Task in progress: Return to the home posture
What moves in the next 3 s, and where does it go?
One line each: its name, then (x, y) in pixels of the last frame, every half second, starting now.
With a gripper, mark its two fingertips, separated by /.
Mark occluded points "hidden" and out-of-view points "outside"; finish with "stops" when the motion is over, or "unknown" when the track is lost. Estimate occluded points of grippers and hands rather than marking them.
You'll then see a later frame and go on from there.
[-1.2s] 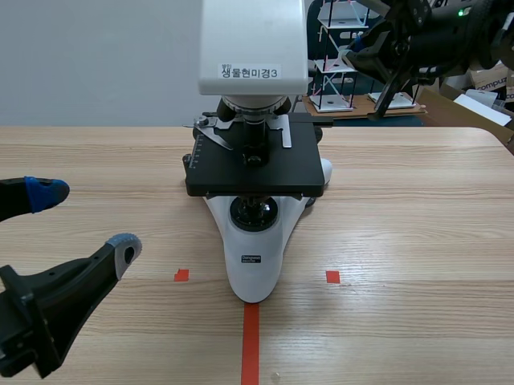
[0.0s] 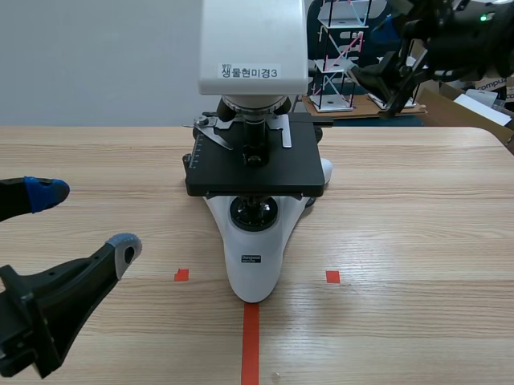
robot's right gripper: (357, 68)/(383, 34) (387, 145)/(449, 91) (404, 214)/(483, 160) (410, 255)/(491, 195) stops

